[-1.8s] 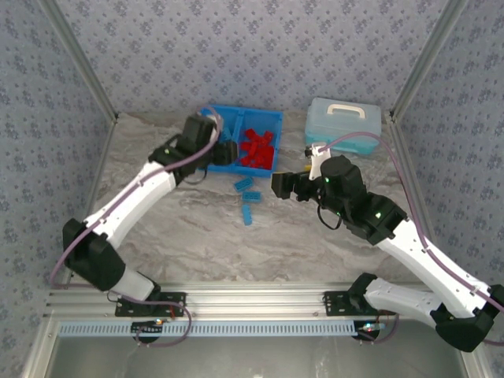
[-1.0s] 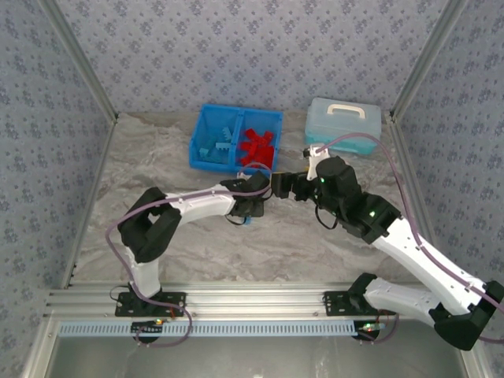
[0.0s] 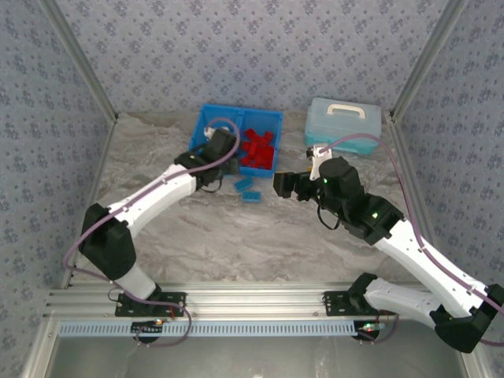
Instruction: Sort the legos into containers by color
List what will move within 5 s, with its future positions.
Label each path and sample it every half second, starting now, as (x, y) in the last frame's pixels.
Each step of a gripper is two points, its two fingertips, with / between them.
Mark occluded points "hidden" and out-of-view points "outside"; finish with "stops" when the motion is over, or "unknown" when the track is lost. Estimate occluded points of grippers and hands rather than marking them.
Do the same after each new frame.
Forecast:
blue lego brick: (229, 170) (214, 139) (216, 145) (218, 152) (218, 153) (218, 153) (218, 153) (218, 153) hidden (218, 153) (218, 153)
blue lego brick: (251, 197) (251, 197) (251, 197) (251, 197) hidden hidden hidden hidden hidden hidden (215, 154)
robot's left gripper: (225, 161)/(230, 161) (209, 130)/(213, 130) (213, 141)/(222, 141) (215, 127)/(227, 127) (244, 185)/(259, 189) (241, 191)/(266, 192) (239, 198)/(263, 199) (244, 197)/(259, 198) (218, 159)/(235, 157) (198, 146)/(214, 142) (204, 147)/(221, 143)

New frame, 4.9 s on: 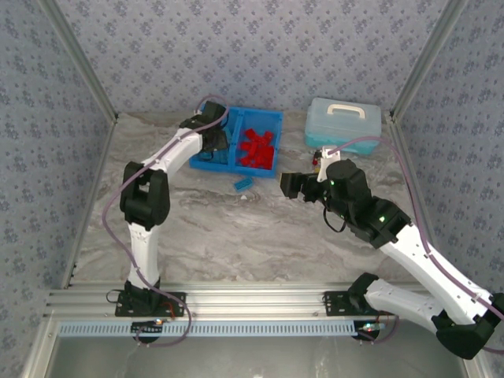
blue lego brick: (244, 184) (244, 184) (244, 184) hidden hidden hidden hidden hidden hidden (211, 139) (211, 139)
robot's left gripper: (204, 146)/(219, 143) (202, 147)/(222, 143) (219, 158)/(238, 162) (228, 176)/(246, 184) (236, 179)/(252, 190) (244, 187)/(252, 194) (239, 176)/(247, 181) (206, 114)/(215, 116) (208, 115)/(218, 116) (203, 115)/(220, 115) (171, 138)/(198, 137)
robot's right gripper: (285, 175)/(315, 172) (287, 174)/(316, 172) (287, 174)/(316, 172) (284, 174)/(313, 172) (284, 174)/(313, 173) (284, 174)/(313, 173) (284, 174)/(313, 173) (284, 174)/(313, 172) (289, 172)/(318, 172) (292, 170)/(322, 170) (331, 173)/(360, 182)

